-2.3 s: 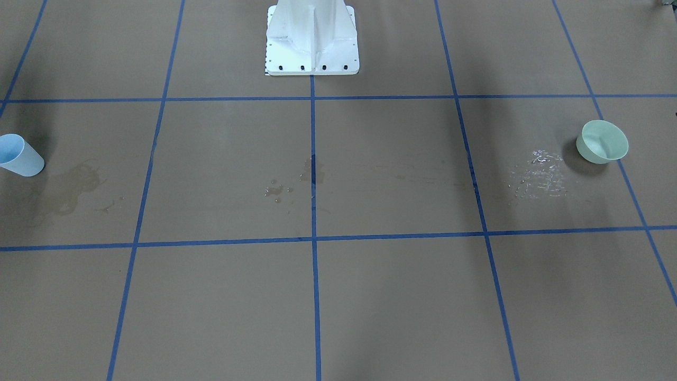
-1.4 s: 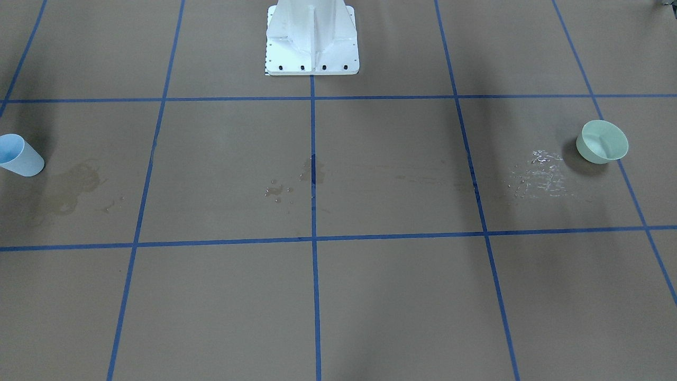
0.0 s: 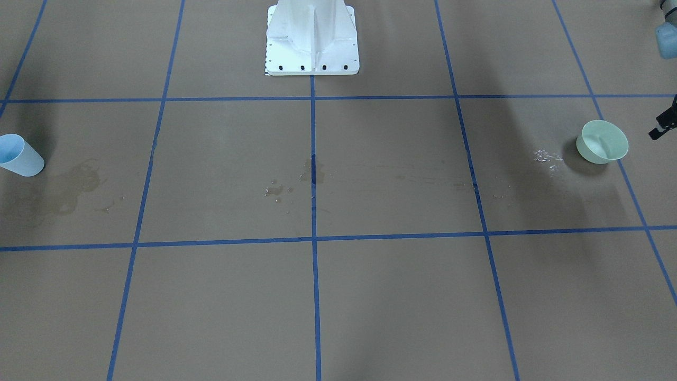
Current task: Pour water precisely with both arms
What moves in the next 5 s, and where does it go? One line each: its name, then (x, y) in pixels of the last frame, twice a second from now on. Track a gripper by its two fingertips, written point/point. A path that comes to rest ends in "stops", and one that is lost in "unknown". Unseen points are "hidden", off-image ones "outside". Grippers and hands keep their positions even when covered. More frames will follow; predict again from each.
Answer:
pale green bowl: (602, 142) (602, 142) (602, 142) (602, 142) (600, 142) (591, 143) (592, 166) (491, 178) (388, 190) (333, 210) (320, 216)
robot's left gripper: outside/(654, 137) (649, 137)/(620, 137) (636, 137)/(607, 137) (631, 136)/(604, 136) (619, 140)/(606, 140) (605, 143)/(605, 143) (614, 163)/(613, 163) (509, 175)/(508, 175) (382, 186)/(380, 186) (343, 204)/(342, 205) (343, 200)/(334, 204)

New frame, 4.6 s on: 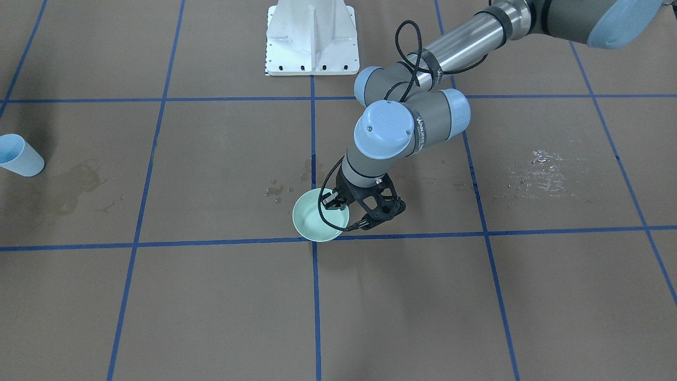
robot's left gripper: (341, 204)/(340, 204) (345, 197)/(330, 204) (359, 191)/(324, 206) (398, 173)/(363, 189) (415, 170)/(381, 186) (421, 168)/(388, 184) (426, 168)/(394, 185) stops
robot's right gripper: outside outside outside outside outside outside outside outside (17, 128)/outside (25, 131)/outside (36, 138)/outside

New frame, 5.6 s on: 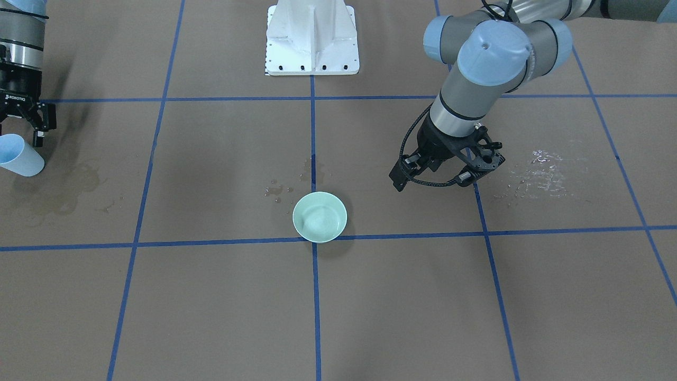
light blue cup: (20, 156) (18, 156) (17, 157) (17, 157) (16, 157) (15, 157) (14, 157) stops
robot's right gripper: (34, 147)/outside (27, 152)/outside (26, 154)/outside (33, 156)/outside (33, 158)/outside (29, 159)/outside (26, 161)/outside (32, 170)/outside (27, 174)/outside (16, 178)/outside (17, 176)/outside

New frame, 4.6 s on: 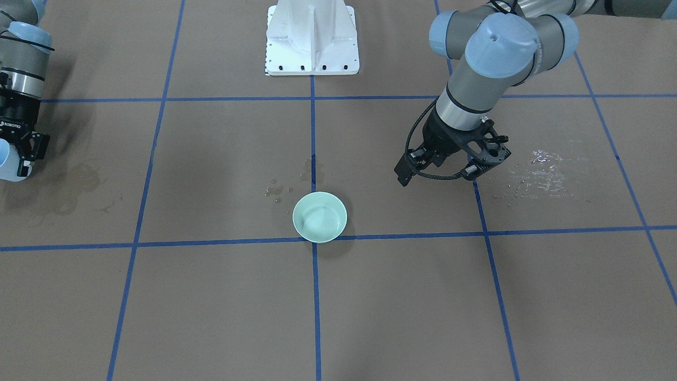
light blue cup: (5, 161) (13, 161) (63, 162) (135, 163) (194, 161) (252, 160) (273, 174) (283, 183) (290, 184) (296, 185) (295, 181)
robot's left gripper: (435, 164)/(403, 181) (441, 156)/(409, 170) (470, 149)/(435, 157) (511, 146)/(473, 149) (543, 144)/(504, 146) (598, 144)/(555, 143) (628, 147)/(584, 145) stops
robot's right gripper: (16, 178)/outside (21, 176)/outside (66, 179)/(27, 186) (157, 179)/(122, 192) (230, 176)/(198, 192) (275, 170)/(246, 186) (284, 179)/(258, 195) (294, 189)/(270, 205) (304, 195)/(282, 211) (301, 191)/(282, 206) (296, 182)/(279, 195)

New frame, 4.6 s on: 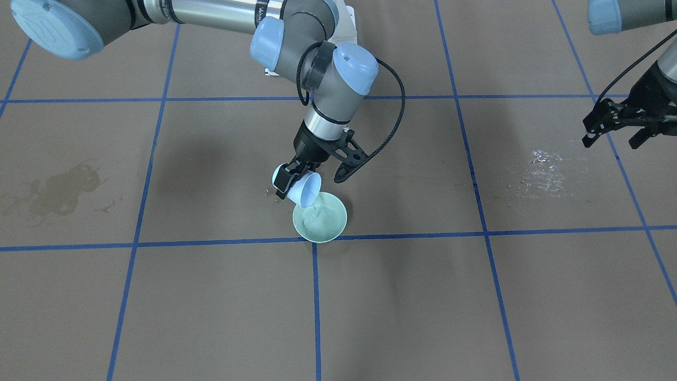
light blue cup: (297, 185) (294, 179) (290, 174) (293, 176) (296, 181) (206, 173) (109, 165) (12, 156) (2, 173) (3, 179) (9, 176)
robot's right gripper: (300, 189)/(282, 203) (295, 181)/(279, 193) (289, 177)/(275, 189) (298, 180)/(283, 191) (301, 186)/(279, 199) (260, 179)/(226, 188) (161, 182)/(124, 178) (31, 179)/outside outside (7, 196)/outside (19, 194)/outside

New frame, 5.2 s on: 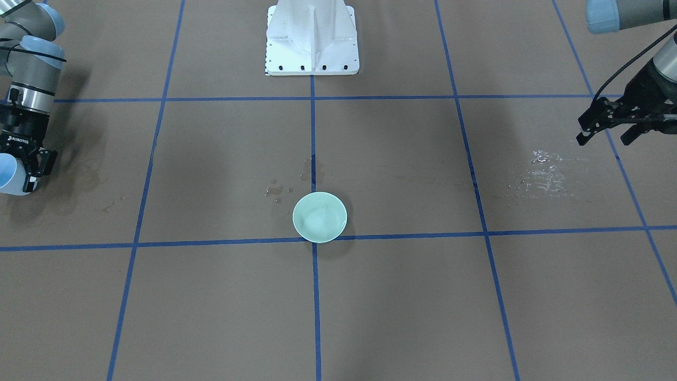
robot's left gripper: (622, 142)/(580, 142) (622, 142)/(580, 141) (622, 142)/(580, 141) (622, 142)/(580, 142) (621, 142)/(580, 142) (577, 148)/(538, 149) (440, 165)/(400, 173) (374, 194)/(336, 203) (362, 206)/(328, 213) (352, 210)/(332, 214) (343, 217)/(342, 217)
robot's right gripper: (21, 194)/outside (26, 192)/outside (29, 187)/outside (18, 174)/outside (19, 162)/outside outside outside outside stops

